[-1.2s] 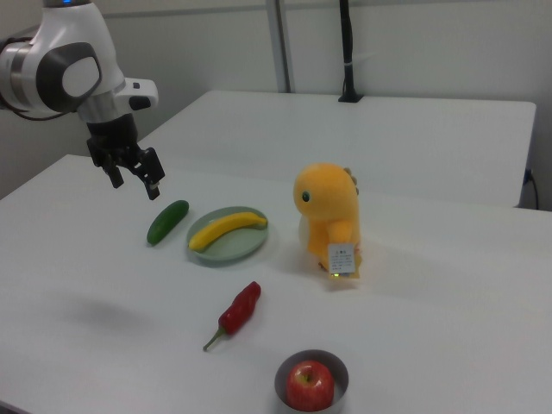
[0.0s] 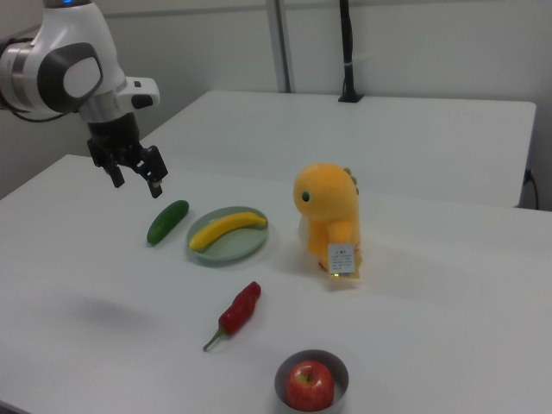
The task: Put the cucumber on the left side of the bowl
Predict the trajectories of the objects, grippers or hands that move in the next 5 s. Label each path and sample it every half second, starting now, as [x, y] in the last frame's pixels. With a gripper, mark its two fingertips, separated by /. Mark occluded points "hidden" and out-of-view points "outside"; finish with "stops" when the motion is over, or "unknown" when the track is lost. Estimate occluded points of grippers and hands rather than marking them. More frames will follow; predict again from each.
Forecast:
green cucumber: [167, 222] [167, 222] [167, 222] [167, 222] [168, 221] [171, 215] [175, 209] [182, 218] [189, 228] [199, 243] [218, 293]
gripper: [156, 195]/[122, 186] [167, 195]/[133, 186] [183, 192]/[156, 179] [169, 206]/[144, 194] [173, 217]/[150, 208] [181, 225]/[161, 218] [182, 214]/[170, 210] [175, 180]/[162, 178] [179, 212]/[162, 211] [209, 245]/[188, 243] [228, 301]/[206, 297]

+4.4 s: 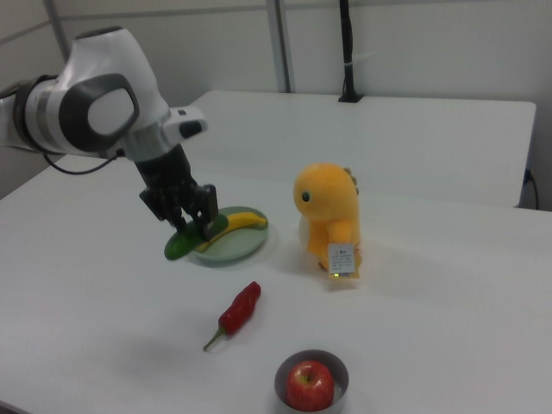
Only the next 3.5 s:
green cucumber: [196, 236] [216, 286] [233, 327] [243, 342] [252, 357] [254, 360] stops
gripper: [209, 238]/[188, 237] [223, 294]/[201, 290] [250, 332]/[229, 326] [262, 347]/[240, 341] [268, 346]/[234, 337] [264, 247]/[226, 233] [194, 160]/[156, 150] [173, 188]/[137, 179]

